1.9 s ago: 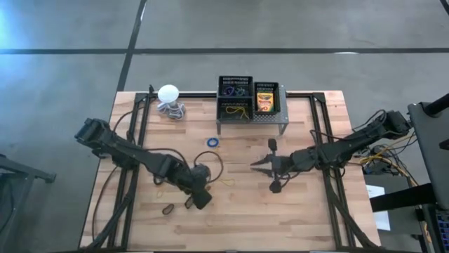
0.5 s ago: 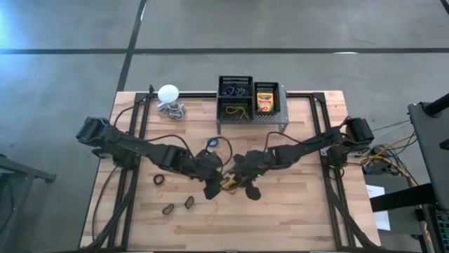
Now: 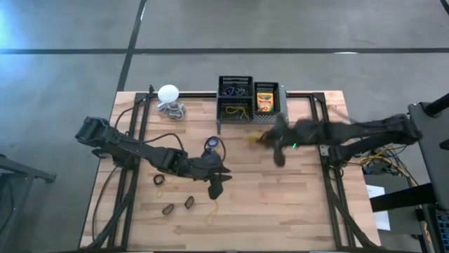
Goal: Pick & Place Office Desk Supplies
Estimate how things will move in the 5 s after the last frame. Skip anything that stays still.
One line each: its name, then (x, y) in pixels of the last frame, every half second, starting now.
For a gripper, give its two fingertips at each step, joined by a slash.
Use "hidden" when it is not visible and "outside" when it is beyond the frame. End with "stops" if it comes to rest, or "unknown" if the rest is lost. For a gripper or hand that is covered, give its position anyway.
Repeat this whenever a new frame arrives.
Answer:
yellow crayon box: (255, 138) (267, 91) (264, 90) (264, 91) (262, 95) (264, 101) stops
robot's left gripper: (231, 170)/(232, 176) (234, 169)/(236, 175) (234, 169)/(236, 175) (234, 169)/(236, 175) (234, 169)/(236, 175) (234, 169)/(236, 174) (225, 180)/(225, 186) (209, 175)/(211, 181) (210, 168)/(213, 173) (211, 168)/(214, 173) (208, 173)/(210, 179)
robot's right gripper: (256, 141)/(256, 140) (267, 96)/(268, 96) (263, 94)/(264, 93) (263, 96)/(264, 94) (262, 96)/(267, 92) (275, 91)/(280, 86) (261, 150)/(261, 143) (245, 182)/(244, 175) (222, 187)/(219, 179) stops

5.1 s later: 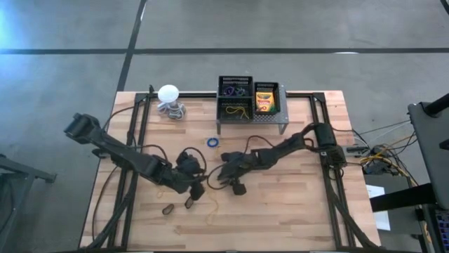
yellow rubber band: (225, 181) (225, 181) (226, 155) (228, 129) (229, 108) stops
robot's left gripper: (206, 171)/(209, 176) (206, 169)/(209, 174) (206, 169)/(209, 174) (207, 167)/(210, 172) (207, 167)/(210, 172) (207, 167)/(210, 172) (206, 172)/(208, 177) (169, 181)/(173, 185) (161, 180)/(166, 182) (165, 180)/(165, 180) (174, 181)/(174, 181)
robot's right gripper: (220, 184)/(218, 179) (224, 176)/(224, 176) (236, 162)/(236, 162) (235, 117)/(235, 117) (235, 105)/(235, 105) (239, 102)/(241, 98) (243, 150)/(244, 144) (247, 163)/(248, 160) stops

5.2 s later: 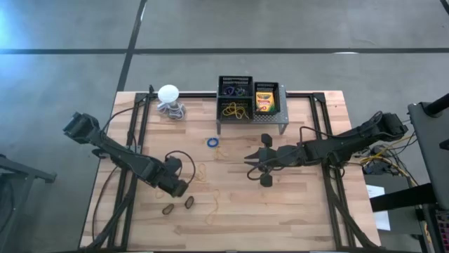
robot's left gripper: (176, 178)/(176, 178) (188, 169)/(188, 169) (183, 155)/(183, 155) (186, 158)/(191, 161) (190, 159)/(194, 161) (191, 158)/(194, 160) (197, 162)/(197, 162) (234, 150)/(234, 151) (239, 87)/(240, 87) (233, 83)/(234, 85) (233, 79)/(236, 85)
robot's right gripper: (244, 162)/(245, 159) (245, 162)/(245, 159) (244, 162)/(245, 159) (244, 162)/(245, 159) (244, 162)/(244, 159) (243, 163)/(243, 160) (249, 160)/(249, 157) (262, 156)/(261, 153) (267, 128)/(269, 126) (269, 112)/(271, 110) (263, 120)/(264, 117)

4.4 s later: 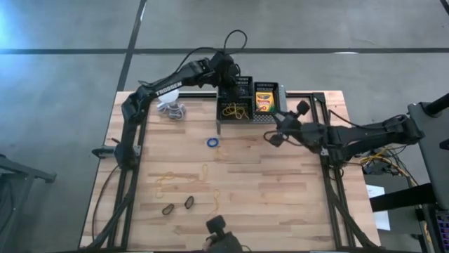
black oval band: (189, 202) (189, 202) (189, 202) (189, 202) (189, 202) (189, 202) (192, 200) (216, 181) (231, 169) (234, 164) (236, 163)
robot's left gripper: (234, 83)/(234, 84) (233, 79)/(236, 84) (226, 130)/(227, 137) (190, 187)/(192, 193) (191, 200)/(191, 207) (189, 193)/(191, 201) (193, 196)/(193, 198) (222, 174)/(222, 174) (234, 164)/(234, 164) (236, 158)/(236, 158) (237, 158)/(237, 158)
robot's right gripper: (271, 112)/(273, 110) (265, 116)/(266, 113) (258, 142)/(259, 140) (247, 164)/(248, 161) (240, 166)/(240, 163) (240, 166)/(240, 163) (240, 166)/(240, 163) (240, 174)/(240, 170) (240, 173)/(240, 163) (240, 171)/(239, 162) (229, 173)/(229, 168)

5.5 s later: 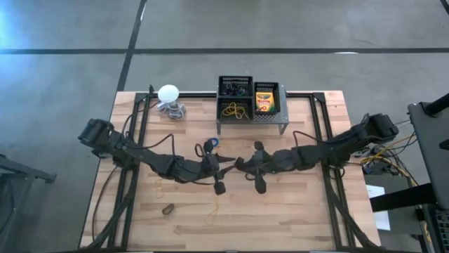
black oval band: (239, 164) (238, 130) hidden (246, 112) stops
blue coiled band: (213, 143) (213, 143) (213, 143) (213, 143) (213, 143) (213, 143) (213, 143) (211, 145) (211, 151) (228, 157) (246, 84)
robot's left gripper: (236, 159)/(237, 164) (218, 156)/(222, 166) (215, 164)/(218, 171) (215, 164)/(218, 171) (210, 163)/(214, 169) (200, 149)/(206, 152) (209, 139)/(214, 142) (208, 141)/(211, 143) (206, 151)/(206, 151) (225, 152)/(225, 153) (244, 83)/(244, 83)
robot's right gripper: (237, 168)/(237, 168) (235, 136)/(235, 136) (240, 112)/(240, 112) (246, 110)/(248, 105) (243, 147)/(243, 142) (263, 158)/(264, 156) (265, 155)/(267, 153) stops

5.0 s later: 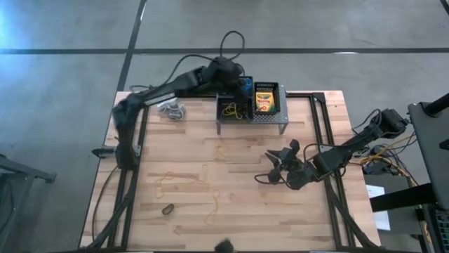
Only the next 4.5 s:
yellow rubber band: (221, 152) (221, 152) (221, 152) (221, 152) (221, 152) (221, 152) (221, 152) (223, 154) (234, 160) (231, 126)
robot's left gripper: (244, 83)/(244, 83) (238, 82)/(239, 82) (241, 82)/(244, 84) (233, 77)/(238, 82) (215, 148)/(217, 154) (202, 172)/(205, 176) (196, 165)/(200, 168) stops
robot's right gripper: (265, 153)/(267, 151) (266, 152)/(267, 151) (265, 152)/(267, 151) (265, 152)/(267, 151) (261, 159)/(262, 157) (234, 167)/(235, 160) (222, 157)/(224, 151) (224, 160)/(224, 159) (234, 168)/(234, 168) (234, 124)/(234, 124)

